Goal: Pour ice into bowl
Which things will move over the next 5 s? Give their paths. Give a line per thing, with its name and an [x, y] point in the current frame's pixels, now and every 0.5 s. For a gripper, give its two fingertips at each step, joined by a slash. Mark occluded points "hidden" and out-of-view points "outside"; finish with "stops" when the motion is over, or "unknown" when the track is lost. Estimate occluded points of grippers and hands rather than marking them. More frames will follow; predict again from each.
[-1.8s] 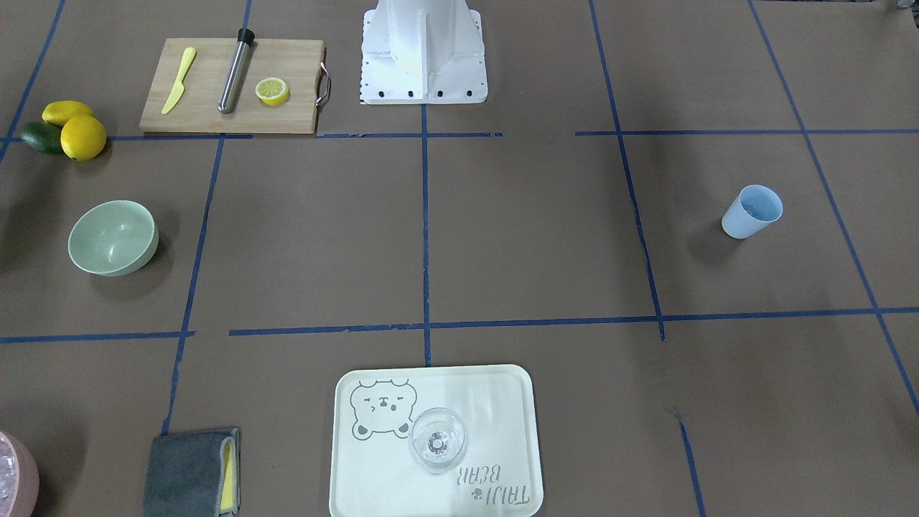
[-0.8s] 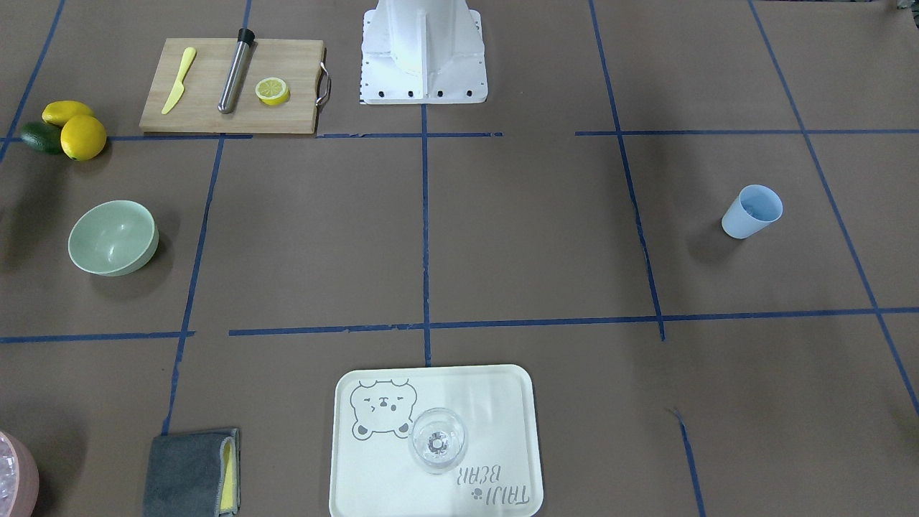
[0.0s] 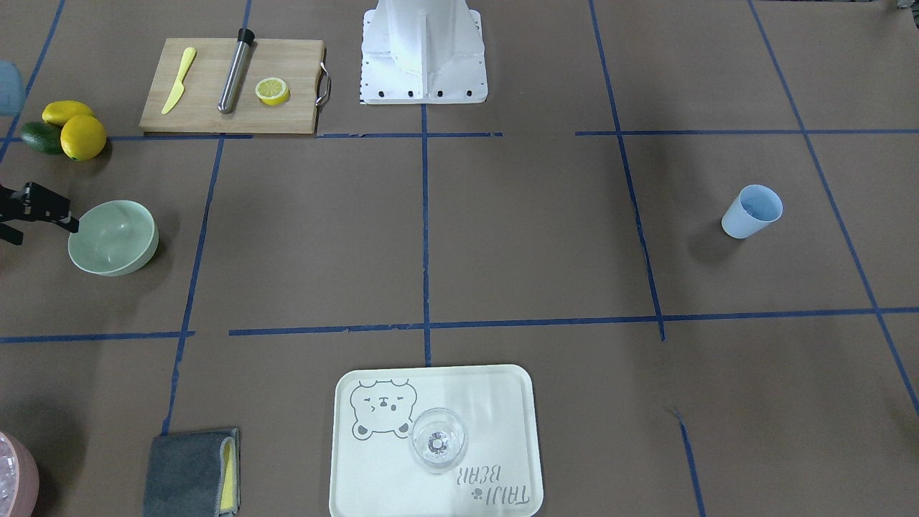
green bowl: [113, 238] [113, 238] [128, 236] [173, 229] [242, 222] [352, 216] [463, 211] [512, 209] stops
robot's left gripper: outside outside outside outside outside outside outside outside outside/[916, 177] [892, 205]/[844, 185] [850, 197]/[802, 183]
robot's right gripper: [74, 228]/[23, 240] [106, 235]/[59, 242] [104, 244]/[79, 247] [112, 240]/[109, 241] [234, 226]/[231, 226] [395, 201]/[392, 201] [476, 204]/[474, 203] [484, 210]/[478, 209] [499, 201]/[463, 195] [377, 224]/[335, 215] [312, 237]/[269, 229]

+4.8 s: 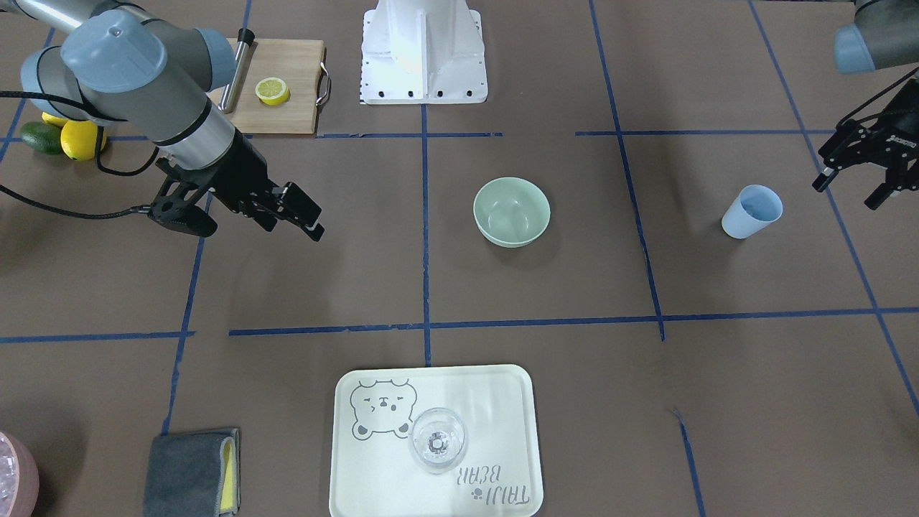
robot's left gripper: [868, 206]/[818, 190] [835, 189]/[790, 178] [803, 189]/[760, 184] [795, 184]/[749, 183] [776, 179]/[729, 179] [766, 186]/[721, 187] [772, 193]/[727, 196] [761, 200]/[715, 202] [757, 205]/[712, 207] [766, 211]/[721, 216] [773, 217]/[728, 222]

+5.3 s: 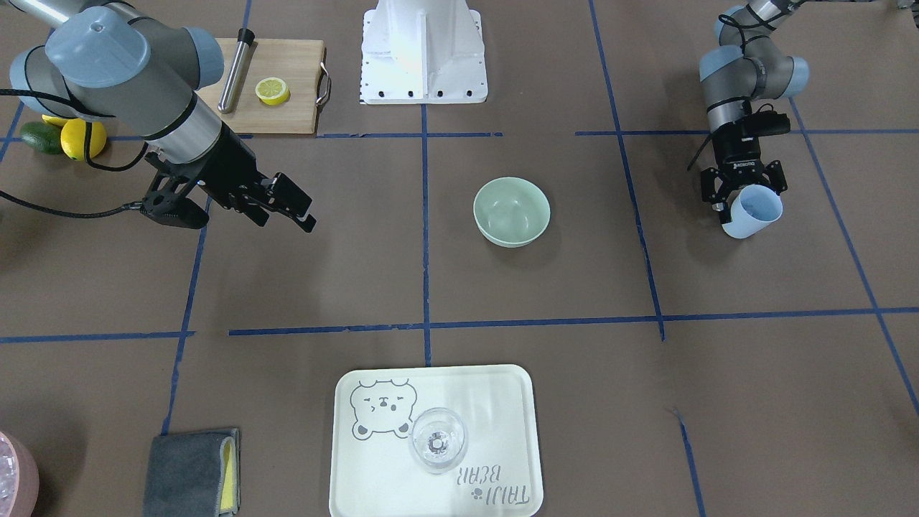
light blue cup: [751, 211] [751, 211] [755, 212] [748, 212] [698, 207] [647, 203] [605, 196] [581, 193] [569, 193] [556, 194] [552, 195]
robot's left gripper: [772, 219]/[728, 224] [768, 222]/[723, 228] [767, 227]/[728, 232] [767, 230]/[733, 234] [710, 239]/[672, 235] [661, 232]/[621, 228] [623, 218]/[585, 217] [585, 213]/[556, 215] [569, 212]/[552, 217] [561, 210]/[557, 216] [557, 215]/[563, 216]
robot's right gripper: [311, 228]/[268, 223] [311, 228]/[268, 223] [312, 228]/[269, 223] [312, 227]/[269, 223] [313, 222]/[269, 219] [308, 222]/[265, 219] [290, 222]/[248, 217] [285, 222]/[243, 216] stops

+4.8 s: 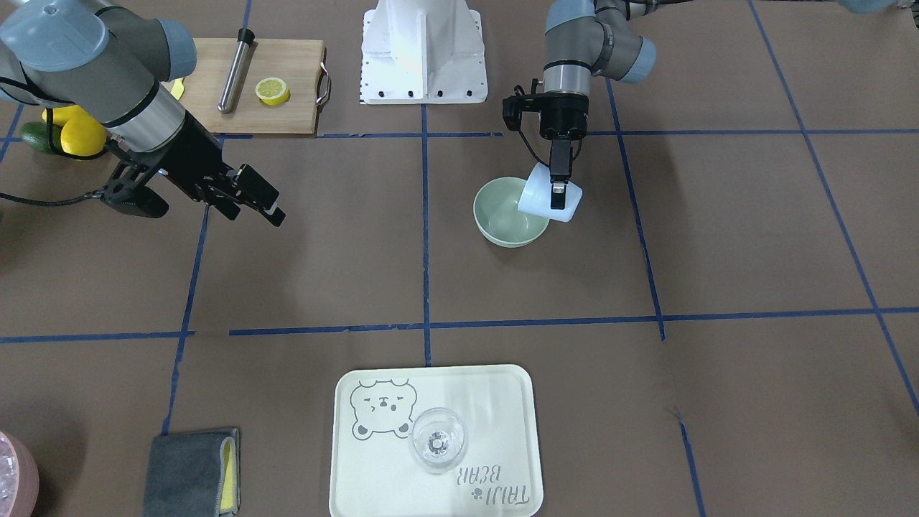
light blue cup: [550, 194] [555, 197] [561, 199] [569, 196] [576, 194] [602, 188] [651, 183] [707, 186] [756, 188] stops
robot's left gripper: [557, 211]/[559, 215] [559, 216]/[568, 217] [565, 214]/[574, 216] [567, 212]/[577, 215] [574, 209]/[577, 214] [622, 201]/[606, 208] [677, 200]/[644, 207] [741, 205]/[702, 208] [774, 208]/[735, 210] stops
robot's right gripper: [280, 222]/[239, 217] [277, 222]/[236, 217] [275, 222]/[234, 217] [274, 222]/[233, 217] [273, 222]/[233, 217] [274, 222]/[233, 217] [276, 218]/[235, 214] [274, 216]/[233, 212] [273, 213]/[232, 210] [271, 208]/[230, 206] [269, 207]/[228, 204]

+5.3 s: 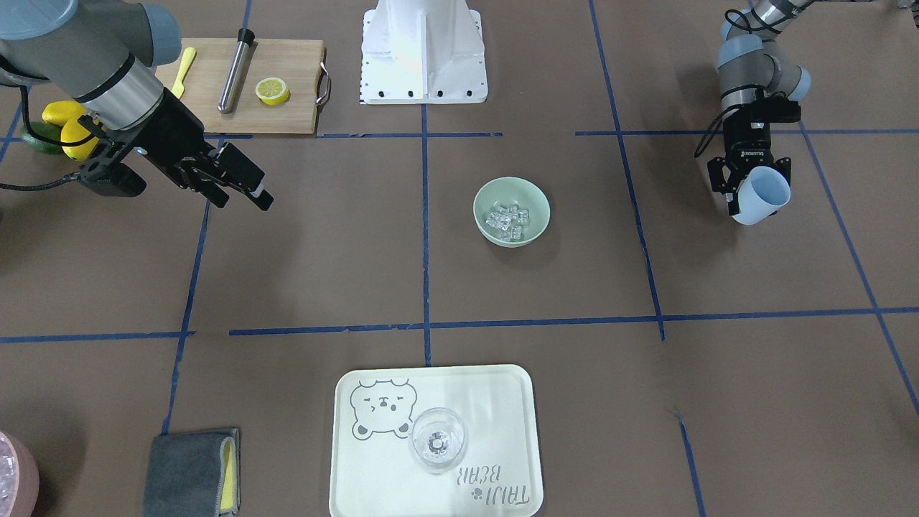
light blue cup: [760, 195] [748, 200] stops
robot's left gripper: [770, 216]/[736, 216] [758, 221]/[724, 221] [754, 224]/[720, 224] [753, 225]/[719, 224] [755, 222]/[709, 220] [754, 218]/[707, 215] [765, 214]/[717, 211] [763, 204]/[716, 197] [766, 180]/[720, 169] [787, 162]/[741, 147] [824, 181]/[775, 164]
robot's right gripper: [269, 207]/[228, 205] [269, 207]/[229, 205] [270, 207]/[229, 205] [270, 206]/[230, 204] [271, 206]/[230, 204] [270, 206]/[230, 204] [271, 202]/[230, 201] [269, 196]/[229, 195] [269, 195]/[228, 194] [288, 188]/[247, 189] [364, 171]/[321, 173]

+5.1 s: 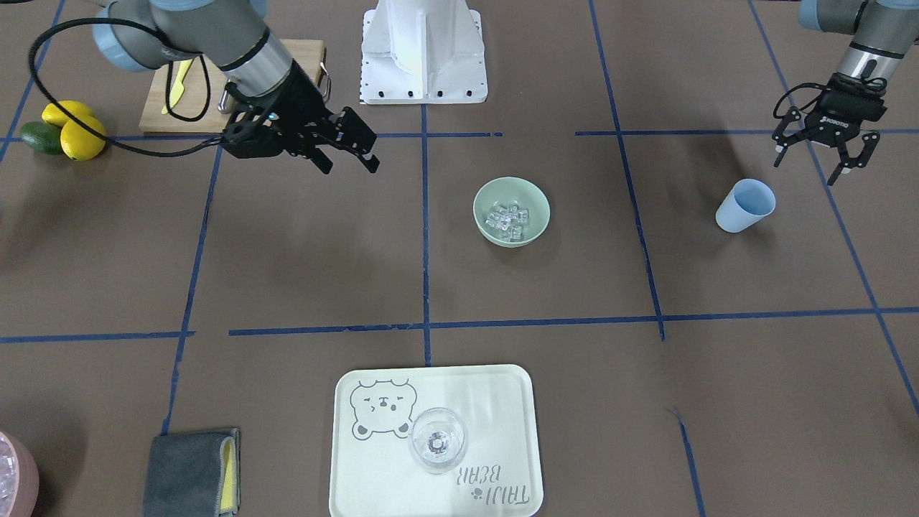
green bowl: [511, 211] [511, 211] [511, 211] [511, 211] [511, 211] [495, 207] [475, 203] [455, 198] [327, 208] [196, 219] [126, 224]
ice cubes: [507, 221] [507, 221] [507, 221] [507, 221] [507, 221] [493, 218] [475, 213] [457, 208] [335, 217] [211, 226] [145, 231]
robot's left gripper: [827, 184]/[777, 168] [864, 223]/[808, 207] outside/[859, 218] stops
robot's right gripper: [373, 170]/[330, 172] [446, 180]/[402, 179] [489, 205]/[444, 201] [501, 214]/[457, 208] [497, 216]/[456, 210] [483, 216]/[467, 213] [478, 211]/[475, 210] [425, 199]/[422, 199] [294, 204]/[291, 204] [152, 224]/[149, 225] [83, 233]/[80, 233]

